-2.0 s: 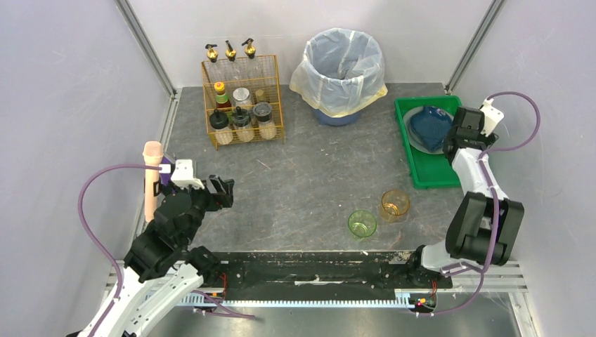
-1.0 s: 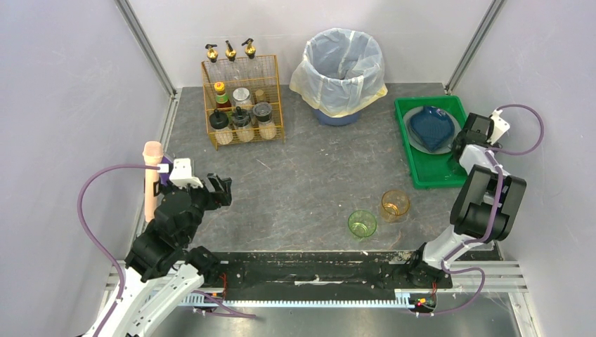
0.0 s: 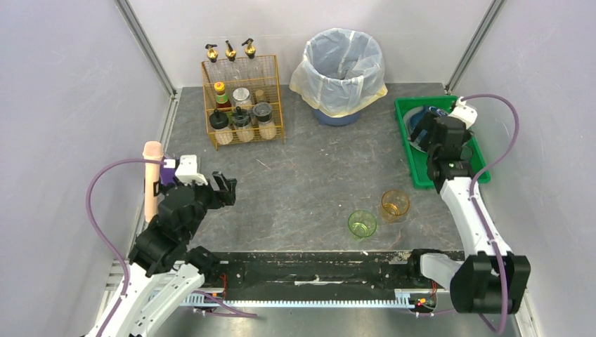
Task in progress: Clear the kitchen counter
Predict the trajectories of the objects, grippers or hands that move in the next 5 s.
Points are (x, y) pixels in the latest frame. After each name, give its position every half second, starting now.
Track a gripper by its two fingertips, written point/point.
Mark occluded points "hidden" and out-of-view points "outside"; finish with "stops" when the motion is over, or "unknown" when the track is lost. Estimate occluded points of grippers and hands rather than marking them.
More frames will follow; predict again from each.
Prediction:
light green glass: (362, 224) (362, 224) (362, 224) (362, 224) (357, 220) (325, 193) (309, 174) (317, 170) (319, 170) (321, 170) (325, 167)
robot's left gripper: (211, 180)/(235, 179) (254, 182)/(275, 185) (307, 193)/(328, 202) (339, 210)/(352, 217) (350, 215)/(350, 215) (311, 189)/(311, 189) (296, 171)/(296, 171) (304, 167)/(304, 167) (308, 167)/(308, 167) (311, 168)/(311, 168) (296, 176)/(305, 174)
robot's right gripper: (419, 130)/(445, 143) (388, 156)/(415, 161) (382, 170)/(407, 174) (386, 169)/(411, 173) (385, 170)/(410, 172) (367, 173)/(388, 171) (345, 176)/(357, 172) (333, 179)/(335, 169) (327, 177)/(325, 166) stops

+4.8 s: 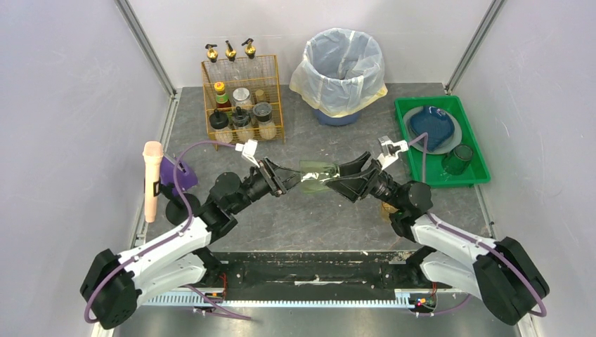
light green glass: (319, 176) (341, 148) hidden hidden (428, 160) (428, 162) (429, 164) (429, 164) (429, 164) hidden hidden
robot's left gripper: (304, 174)/(309, 173) (264, 171)/(282, 171) (233, 182)/(255, 185) (229, 187)/(251, 191) (229, 187)/(251, 191) (231, 187)/(253, 191) (232, 188)/(254, 192) (233, 188)/(255, 192) (245, 191)/(265, 196) (262, 183)/(282, 187) (259, 179)/(279, 182)
robot's right gripper: (326, 179)/(325, 169) (338, 154)/(353, 146) (402, 142)/(426, 144) (431, 147)/(452, 152) (424, 154)/(443, 160) (422, 155)/(441, 161) (422, 163)/(441, 169) (418, 164)/(442, 171) (416, 152)/(443, 162) (389, 163)/(416, 167) (396, 192)/(419, 196)

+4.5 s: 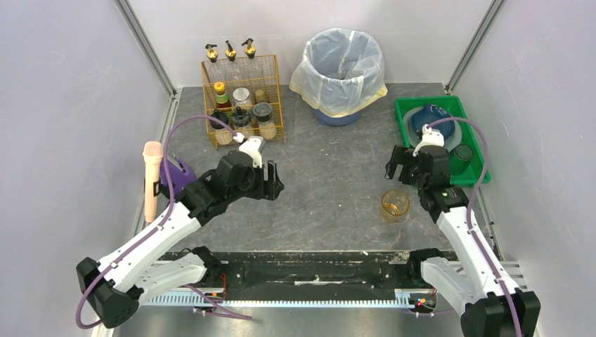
amber glass: (395, 205) (383, 202) (372, 198) (355, 196) (335, 193) (325, 187) (318, 177) (320, 166) (329, 168) (335, 170) (339, 169)
robot's left gripper: (262, 182)/(282, 186) (259, 179)/(279, 183) (273, 183)/(292, 185) (304, 181)/(321, 184) (320, 188)/(327, 190) (320, 185)/(320, 185) (303, 172)/(303, 172) (308, 163)/(308, 163) (318, 166)/(318, 166) (323, 168)/(323, 168) (295, 169)/(307, 171)
robot's right gripper: (389, 165)/(416, 169) (396, 193)/(418, 197) (394, 198)/(395, 198) (362, 190)/(363, 189) (345, 187)/(346, 186) (332, 185)/(351, 179) (333, 175)/(351, 169) (338, 177)/(341, 168) (341, 174)/(338, 163) (342, 170)/(337, 164) (346, 170)/(344, 161)

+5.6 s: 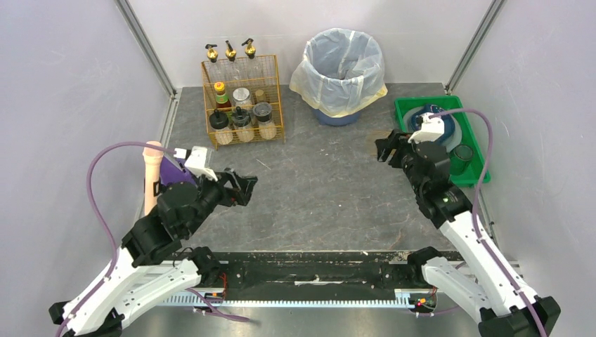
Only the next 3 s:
amber glass: (383, 143) hidden (435, 142) (430, 156) stops
robot's left gripper: (232, 173)/(256, 177) (219, 183)/(245, 187) (212, 183)/(238, 184) (209, 182)/(235, 183) (197, 176)/(223, 175) (156, 167)/(181, 166) (157, 169)/(180, 168)
robot's right gripper: (382, 140)/(402, 143) (430, 135)/(452, 142) (435, 143)/(456, 152) (426, 146)/(452, 157) (442, 126)/(474, 140) (443, 154)/(480, 163) (427, 162)/(461, 169)

